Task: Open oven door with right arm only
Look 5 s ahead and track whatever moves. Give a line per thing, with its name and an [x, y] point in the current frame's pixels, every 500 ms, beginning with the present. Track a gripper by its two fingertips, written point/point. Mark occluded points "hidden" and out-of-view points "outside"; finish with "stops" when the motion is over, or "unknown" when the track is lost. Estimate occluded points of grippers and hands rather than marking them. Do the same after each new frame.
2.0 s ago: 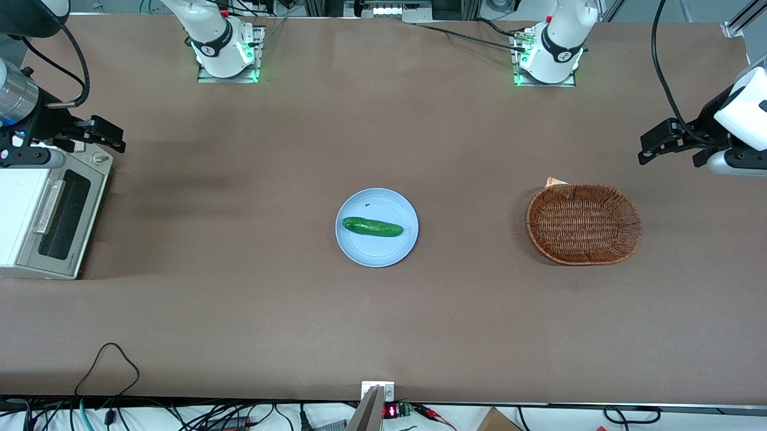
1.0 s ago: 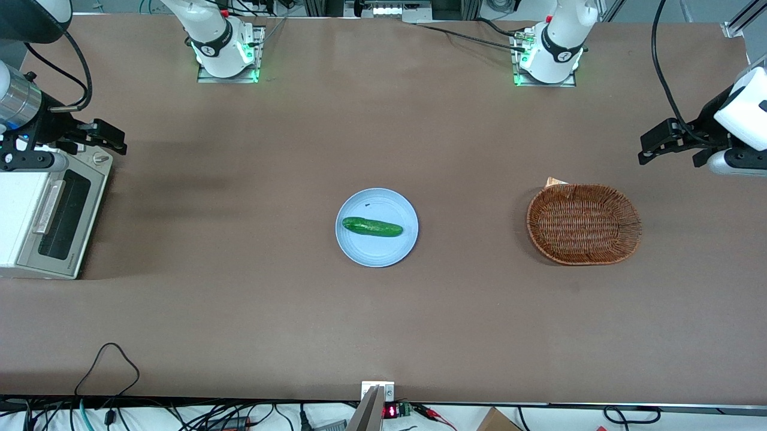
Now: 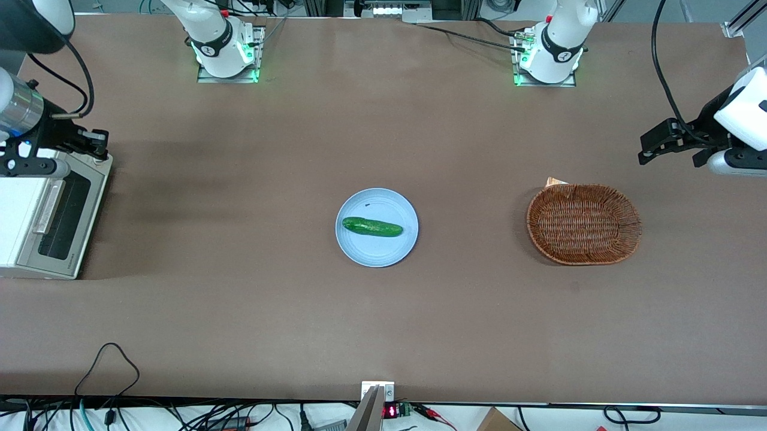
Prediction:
left gripper: [104, 160]/[107, 153] [89, 174]/[91, 168] [70, 193]/[73, 186] [52, 211]/[54, 203] [43, 210]/[45, 202] [44, 210]/[46, 202] [46, 210]/[48, 202] [48, 210]/[51, 202] [50, 210]/[52, 202] [54, 210]/[57, 202] [60, 210]/[63, 202]

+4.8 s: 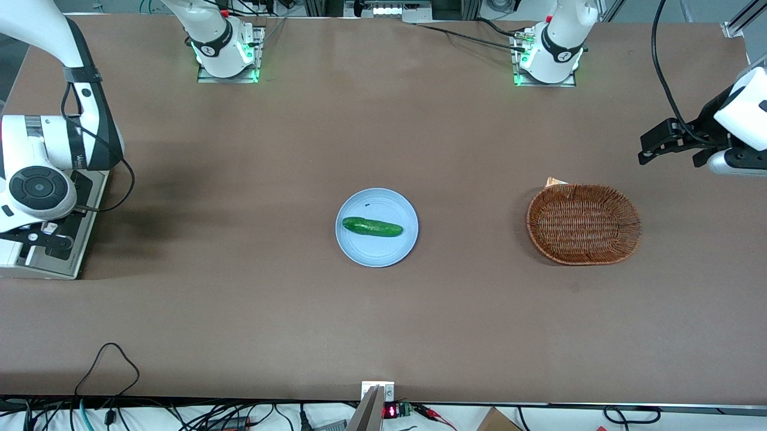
oven door with glass window: [69, 217] [73, 217] [78, 217] [85, 218] [90, 218] [97, 220] [104, 221] [109, 223] [113, 224] [116, 226] [118, 227]
left gripper: [58, 210]/[60, 202] [65, 210]/[67, 202] [75, 210]/[78, 202] [90, 211]/[93, 203] [101, 212]/[103, 204] [116, 216]/[118, 208] [128, 219]/[130, 212] [137, 223]/[139, 216] [143, 226]/[145, 219] [147, 229]/[149, 222] [150, 232]/[152, 224]

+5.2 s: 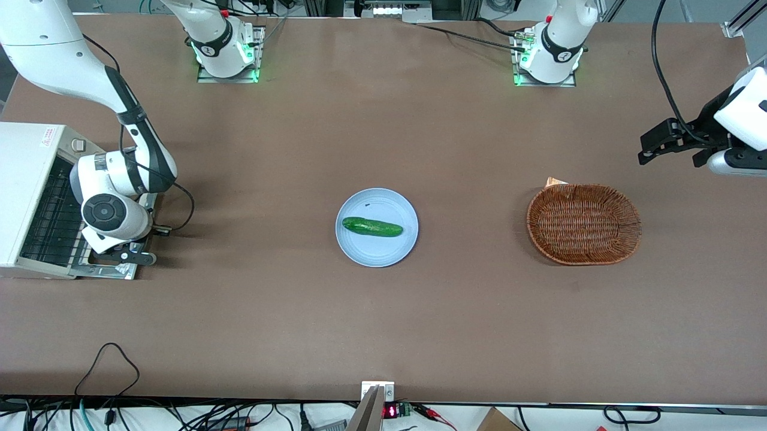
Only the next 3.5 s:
left gripper: [151, 232]/[153, 225] [153, 232]/[155, 225] [165, 232]/[168, 225] [158, 226]/[161, 218] [144, 202]/[146, 194] [133, 181]/[135, 173] [129, 176]/[132, 168] [128, 176]/[132, 168]

